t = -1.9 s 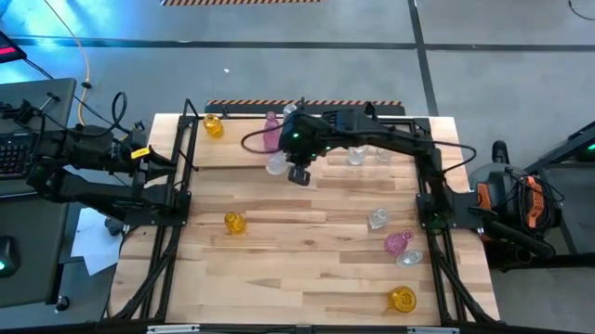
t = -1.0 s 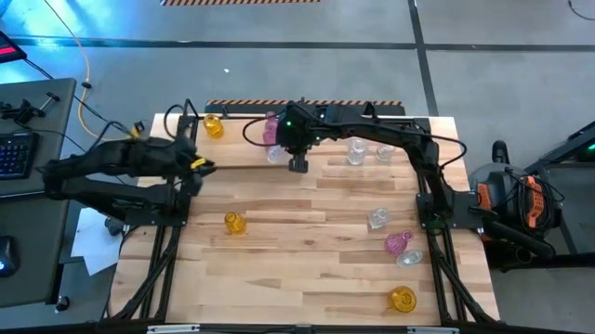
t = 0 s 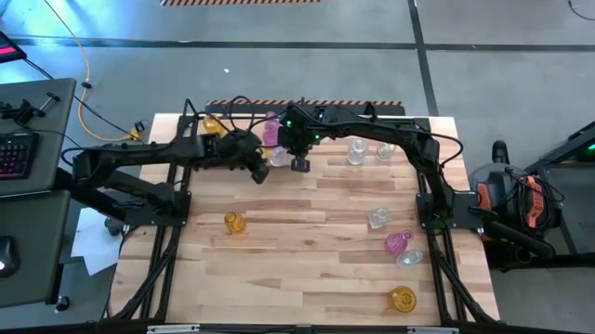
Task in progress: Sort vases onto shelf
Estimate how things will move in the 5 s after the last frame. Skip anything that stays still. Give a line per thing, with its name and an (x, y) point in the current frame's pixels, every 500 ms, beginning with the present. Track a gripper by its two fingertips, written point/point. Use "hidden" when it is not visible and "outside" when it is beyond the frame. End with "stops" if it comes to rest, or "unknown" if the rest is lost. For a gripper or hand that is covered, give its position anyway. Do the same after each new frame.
robot's left gripper: (264, 157)/(268, 160) (257, 163)/(261, 164) (263, 155)/(266, 156) (272, 161)/(275, 162) (276, 159)/(280, 159) stops

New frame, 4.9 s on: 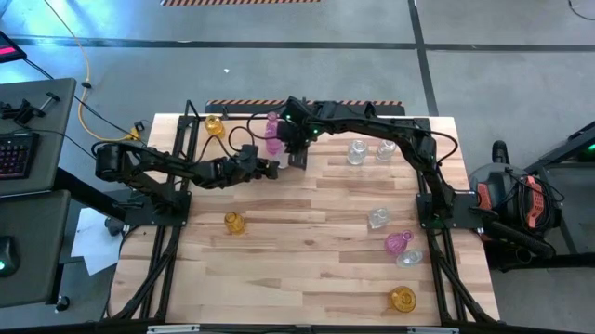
small clear glass vase: (282, 158) (279, 158) (281, 155) (282, 153) (283, 152) hidden (285, 152) (285, 151) (285, 144) stops
robot's left gripper: (277, 163)/(280, 163) (279, 164)/(282, 165) (280, 159)/(284, 160) (283, 164)/(286, 165) (270, 152)/(273, 154) (233, 143)/(236, 144) (223, 144)/(226, 146) (224, 146)/(227, 148) stops
robot's right gripper: (285, 152)/(285, 147) (282, 156)/(283, 151) (285, 151)/(286, 146) (285, 146)/(286, 141) (286, 168)/(287, 163) (276, 180)/(280, 176) (281, 176)/(284, 174) (282, 166)/(282, 166) (284, 159)/(284, 159) (283, 159)/(283, 159) (282, 153)/(282, 153)

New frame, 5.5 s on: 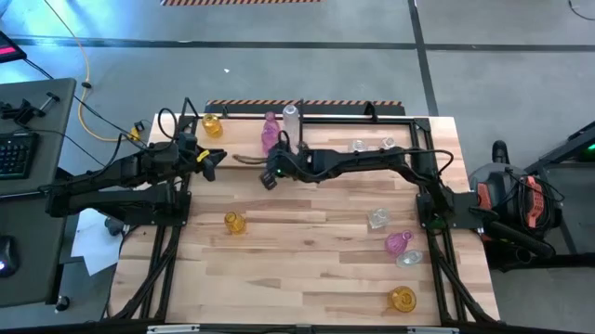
robot's left gripper: (224, 151)/(227, 153) (225, 151)/(227, 154) (232, 154)/(235, 156) (247, 152)/(251, 153) (248, 148)/(252, 149) (265, 157)/(268, 161) (282, 167)/(284, 172) (285, 161)/(286, 166) (286, 155)/(286, 161) (286, 148)/(286, 153) (289, 151)/(290, 156)
robot's right gripper: (273, 160)/(273, 160) (273, 156)/(273, 156) (286, 156)/(286, 156) (275, 150)/(275, 150) (249, 88)/(249, 88) (267, 73)/(267, 73) (288, 49)/(288, 49) (294, 45)/(294, 45) stops

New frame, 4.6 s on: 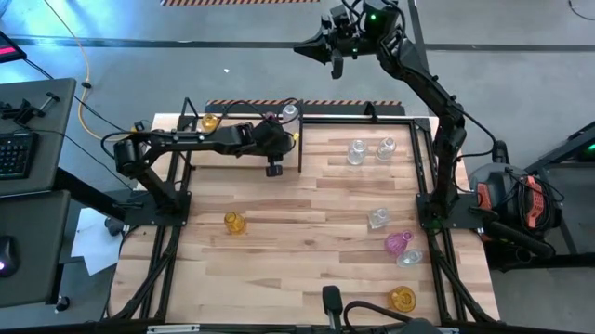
robot's left gripper: (286, 147)/(287, 152) (289, 151)/(290, 156) (291, 149)/(291, 154) (294, 151)/(294, 157) (297, 153)/(296, 159) (291, 160)/(289, 165) (289, 157)/(287, 162) (288, 160)/(286, 164) (292, 151)/(290, 156) stops
robot's right gripper: (294, 48)/(294, 48) (294, 48)/(294, 48) (294, 49)/(294, 49) (294, 49)/(294, 49) (294, 51)/(294, 51) (299, 58)/(299, 58) (294, 61)/(294, 61) (293, 63)/(293, 63) stops

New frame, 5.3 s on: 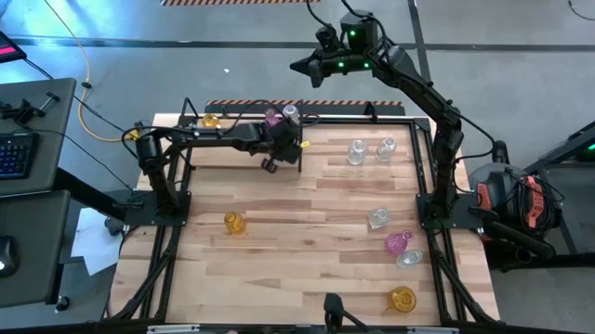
round clear glass vase: (356, 152) (356, 152) (356, 152) (356, 152) (356, 152) (356, 152) (356, 152) (356, 152) hidden hidden (321, 181)
robot's left gripper: (292, 145)/(289, 149) (295, 142)/(293, 146) (297, 140)/(295, 144) (296, 143)/(294, 148) (274, 124)/(275, 130) (240, 127)/(242, 133) (218, 119)/(221, 125) (214, 116)/(217, 122) stops
robot's right gripper: (291, 66)/(291, 66) (290, 67)/(290, 67) (290, 67)/(290, 67) (289, 68)/(289, 68) (297, 76)/(297, 76) (345, 116)/(345, 115) (364, 139)/(368, 133) (356, 154)/(359, 149) (357, 157)/(361, 151) (354, 163)/(354, 162) (330, 184)/(331, 183)

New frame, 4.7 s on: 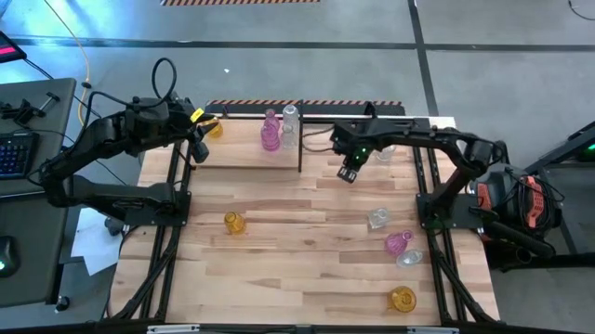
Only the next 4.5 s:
round clear glass vase: hidden (311, 180) (273, 177) (269, 168) (268, 158) (270, 156) stops
robot's left gripper: (214, 116)/(217, 122) (214, 116)/(217, 122) (215, 124)/(218, 130) (226, 149)/(228, 154) (248, 157)/(250, 161) (260, 156)/(262, 160) (264, 155)/(266, 159) stops
robot's right gripper: (349, 171)/(350, 169) (316, 184)/(316, 183) (274, 171)/(274, 169) (273, 166)/(274, 165) (274, 156)/(274, 154) (275, 155)/(275, 153) stops

